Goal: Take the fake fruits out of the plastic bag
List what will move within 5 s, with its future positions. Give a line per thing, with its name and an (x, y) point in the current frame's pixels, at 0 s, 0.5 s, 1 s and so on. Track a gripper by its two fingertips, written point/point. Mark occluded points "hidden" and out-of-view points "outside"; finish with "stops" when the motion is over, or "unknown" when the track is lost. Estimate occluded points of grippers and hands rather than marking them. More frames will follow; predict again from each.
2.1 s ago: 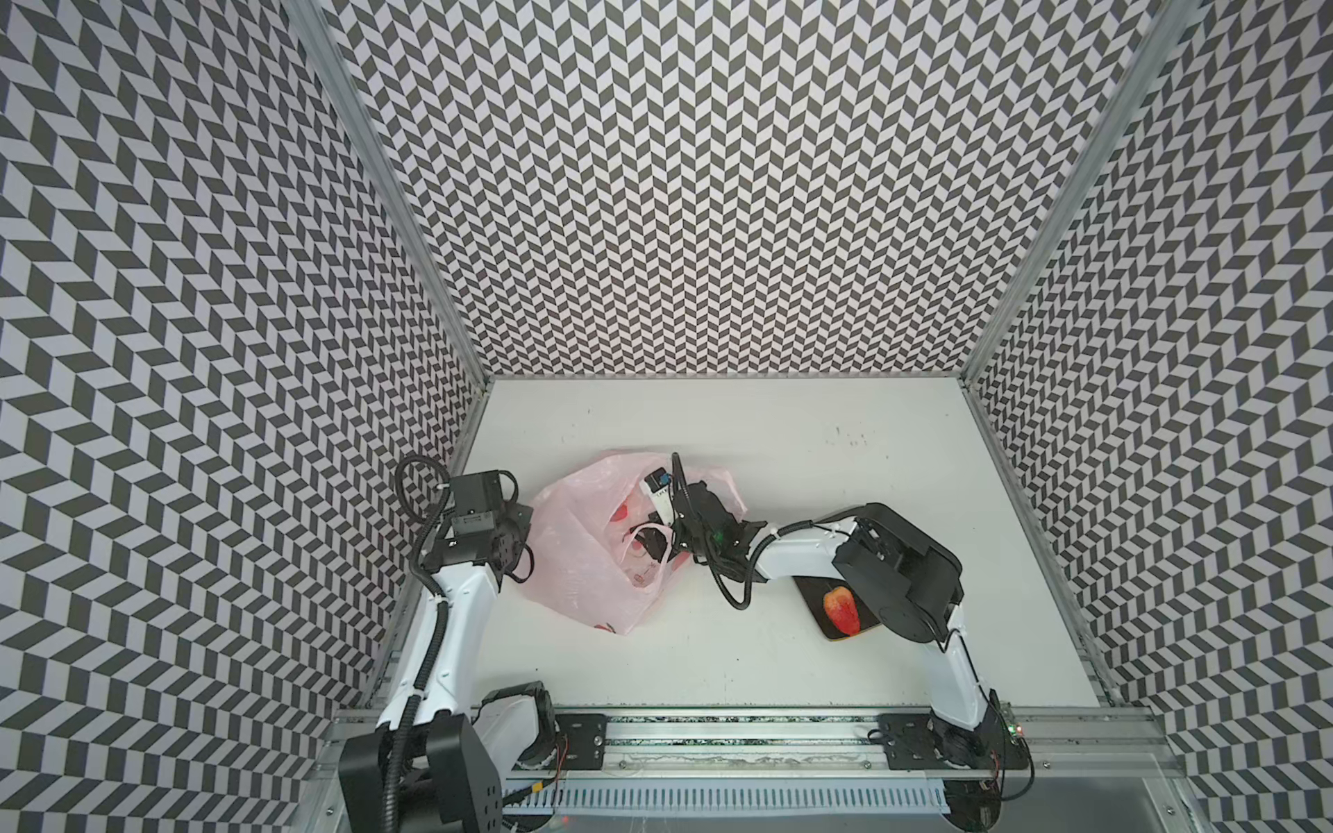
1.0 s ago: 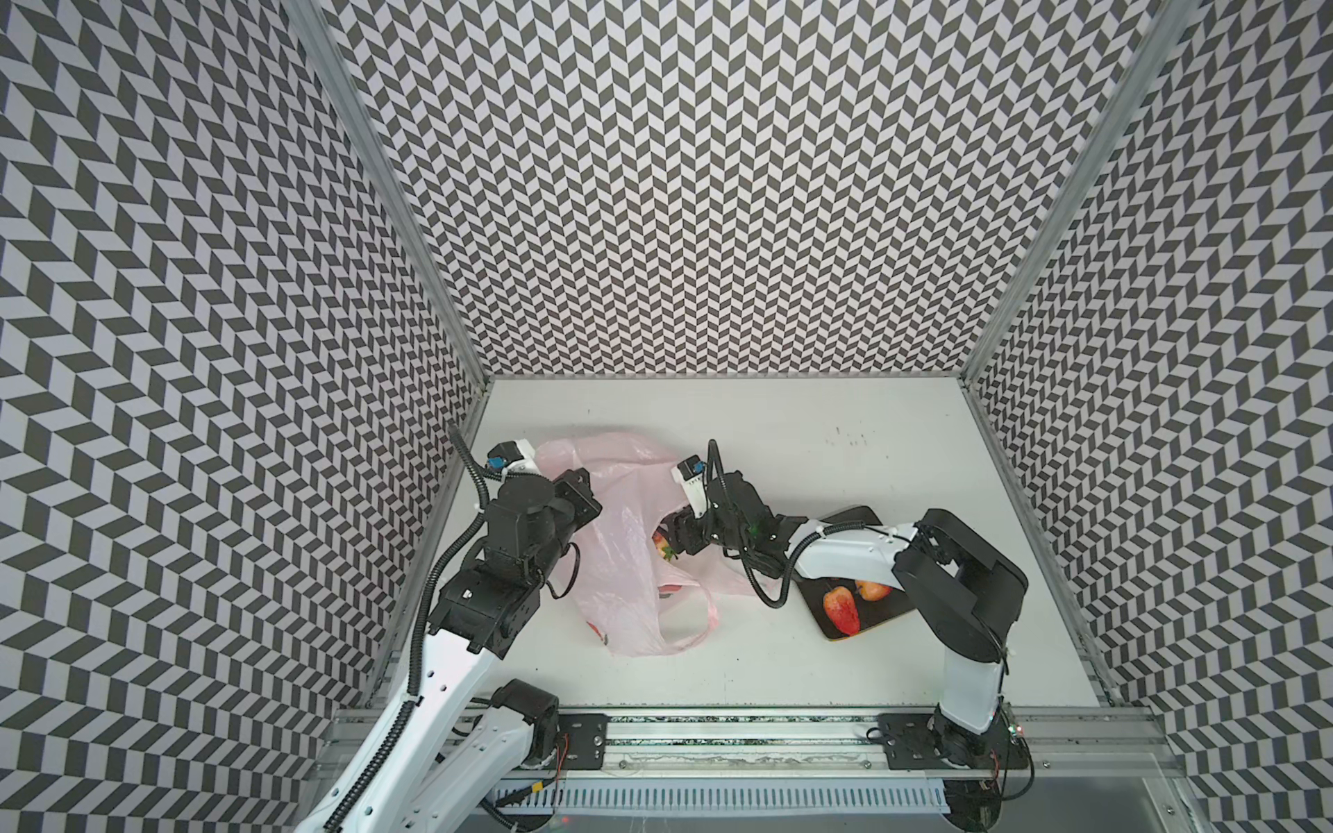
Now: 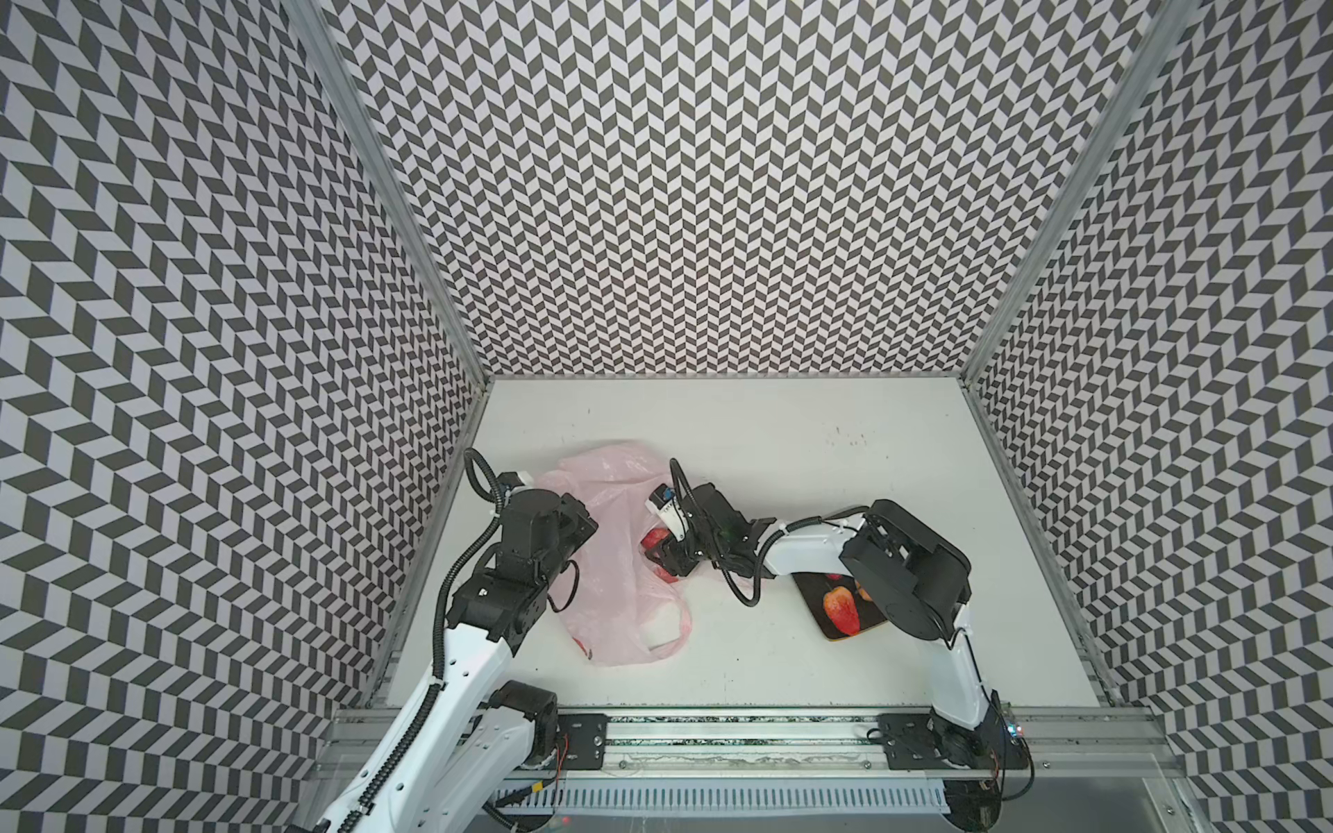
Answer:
pink plastic bag: (617, 548) (619, 544) (638, 537) (650, 532) stops
fake strawberry with green leaves: (656, 544) (664, 537) (732, 516) (807, 510) (863, 526) (870, 538) (869, 539) hidden hidden (869, 537) (869, 537)
robot's left gripper: (581, 505)/(581, 504) (575, 508)/(575, 508) (571, 511)/(572, 511) (574, 511)/(574, 510) (577, 507)/(578, 506) (580, 505)/(580, 505) (582, 507)/(582, 506) (583, 506)/(584, 505) (617, 473)/(617, 473) (617, 463)/(618, 462) (629, 455)/(630, 455)
robot's right gripper: (647, 554)/(664, 536) (655, 548)/(670, 530) (702, 550)/(719, 531) (804, 508)/(829, 505) (853, 524)/(877, 531) (853, 530)/(879, 539) (853, 520)/(893, 533) (765, 501)/(793, 489) (697, 536)/(714, 520) (695, 558)/(711, 540) (678, 561)/(696, 543)

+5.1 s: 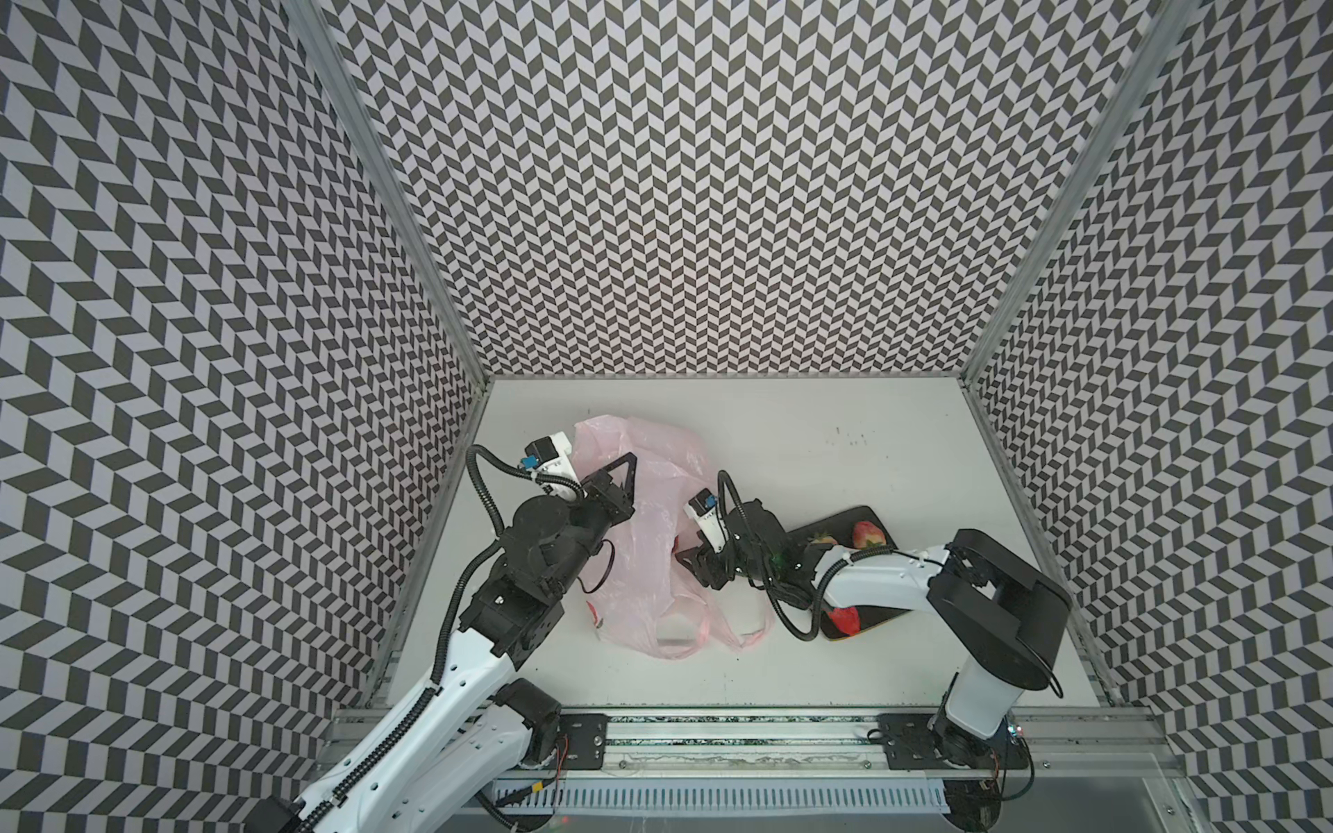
pink plastic bag: (652, 535) (637, 535) (619, 541) (621, 540) (622, 541) (628, 541) (637, 538) stops
red-yellow fake strawberry: hidden hidden hidden hidden hidden (681, 544) (707, 555) (766, 549) (807, 556) (813, 567) (814, 572)
robot's left gripper: (633, 456)/(633, 456) (629, 463)/(629, 462) (612, 487)/(612, 487) (629, 482)/(630, 481) (614, 485)/(615, 484) (592, 493)/(592, 492) stops
robot's right gripper: (676, 556)/(696, 536) (653, 539)/(683, 514) (626, 539)/(658, 515) (620, 528)/(651, 508) (637, 527)/(655, 515) (660, 542)/(677, 529) (701, 564)/(718, 550) (751, 560)/(770, 549) (801, 566)/(823, 561) (798, 568)/(831, 562) (800, 560)/(836, 554)

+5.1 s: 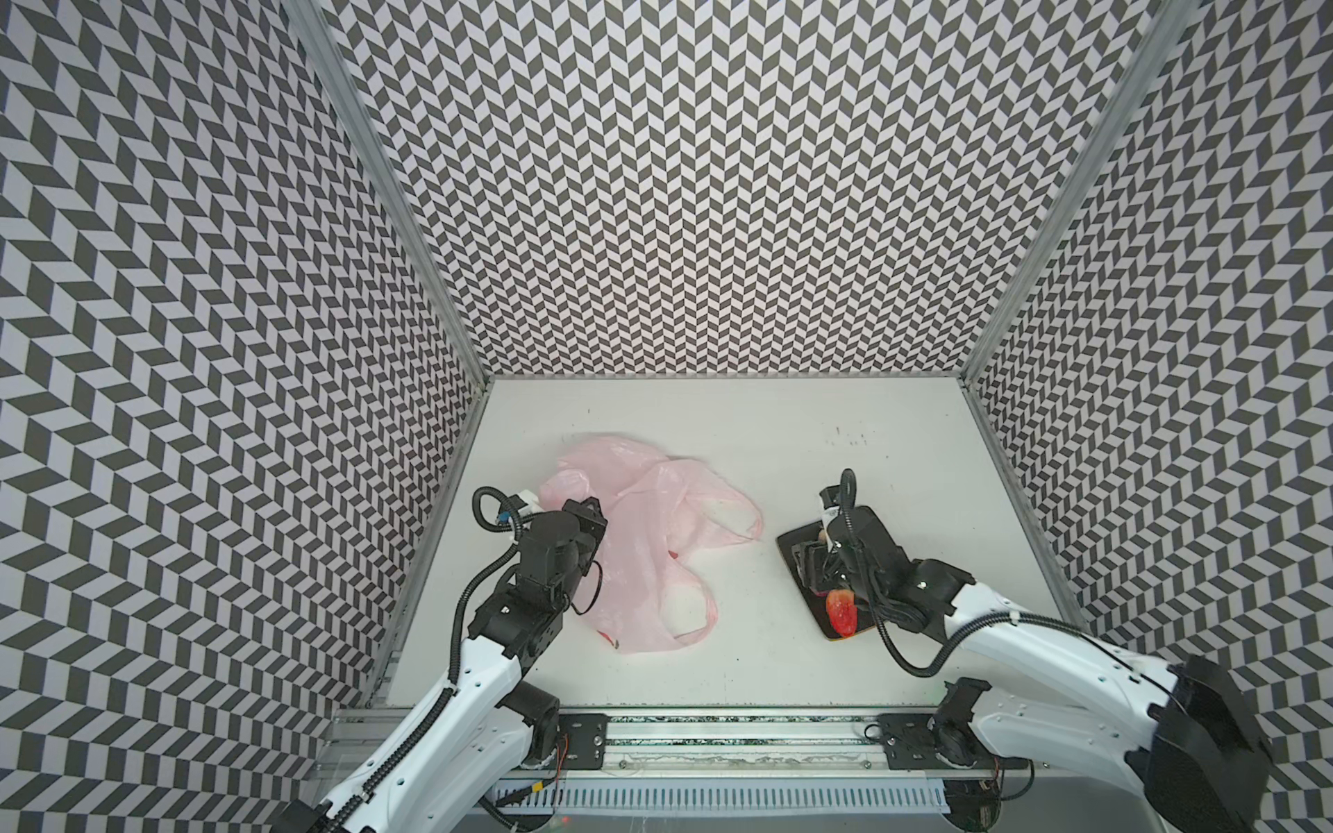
pink plastic bag: (642, 533) (642, 533) (642, 533) (635, 537) (635, 527) (638, 532) (641, 521) (651, 516) (663, 533) stops
robot's left gripper: (595, 500)/(595, 500) (596, 501)/(596, 500) (597, 502)/(597, 501) (599, 498)/(600, 498) (618, 466)/(619, 466) (622, 463)/(622, 463) (629, 454)/(630, 454) (630, 451)/(630, 451) (644, 459)/(644, 458) (619, 520)/(619, 520) (622, 534)/(623, 533)
robot's right gripper: (795, 550)/(829, 543) (745, 554)/(768, 538) (712, 560)/(729, 546) (671, 528)/(685, 519) (660, 530)/(682, 515) (661, 537)/(689, 520) (653, 519)/(681, 502) (662, 512)/(692, 495) (678, 503)/(709, 488) (676, 502)/(707, 488) (662, 501)/(694, 486)

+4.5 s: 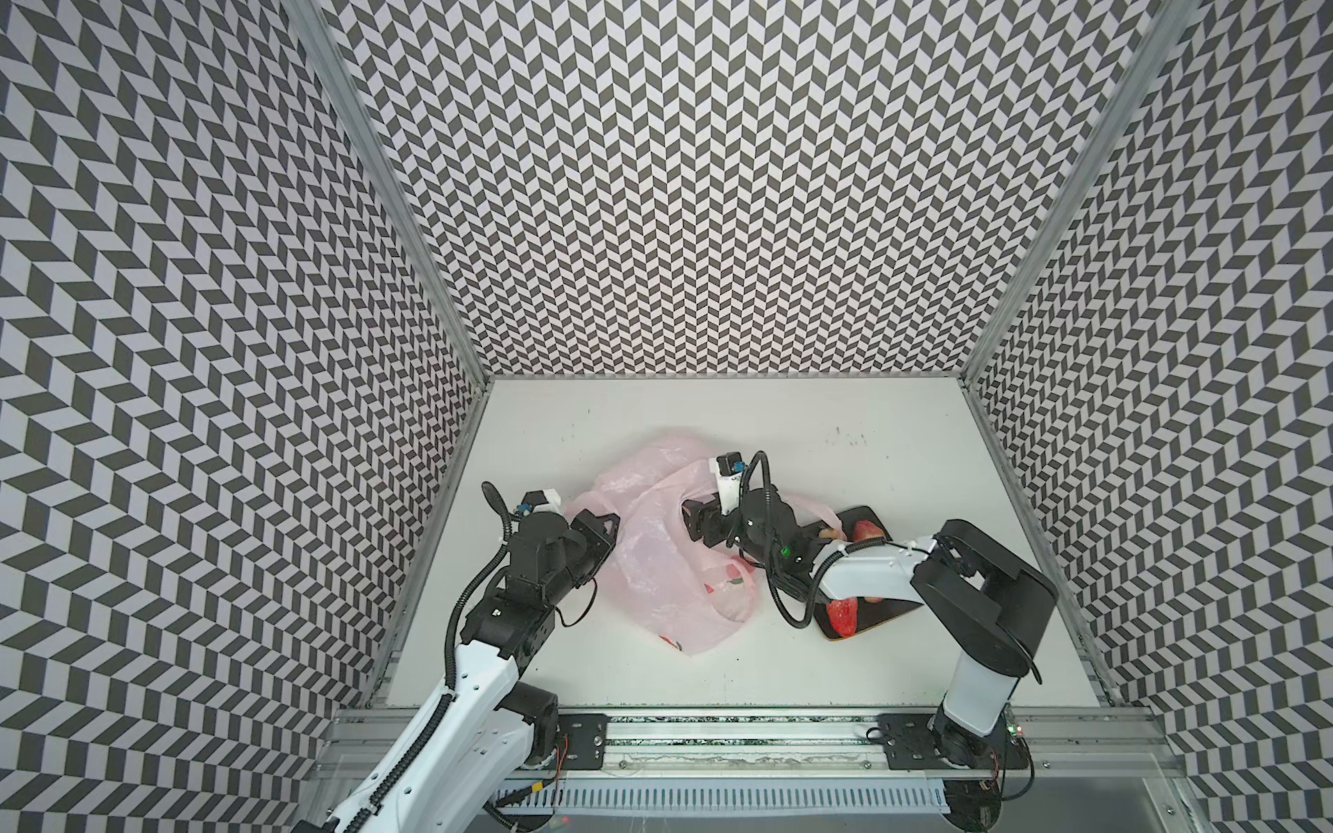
small fake peach: hidden hidden hidden hidden hidden (735, 533) (795, 538) (843, 567) stops
robot's left gripper: (618, 518)/(619, 517) (622, 533)/(623, 533) (622, 535)/(622, 535) (614, 531)/(614, 530) (596, 526)/(596, 525) (577, 515)/(578, 515) (581, 496)/(581, 495) (581, 494)/(589, 484) (565, 489)/(587, 467) (513, 491)/(555, 455) (496, 516)/(548, 493)
robot's right gripper: (676, 500)/(707, 486) (663, 501)/(695, 486) (667, 507)/(691, 495) (680, 503)/(693, 497) (690, 507)/(704, 501) (721, 529)/(734, 521) (792, 529)/(808, 524) (831, 553)/(851, 554) (827, 546)/(860, 549) (910, 486)/(952, 504) (904, 485)/(953, 499)

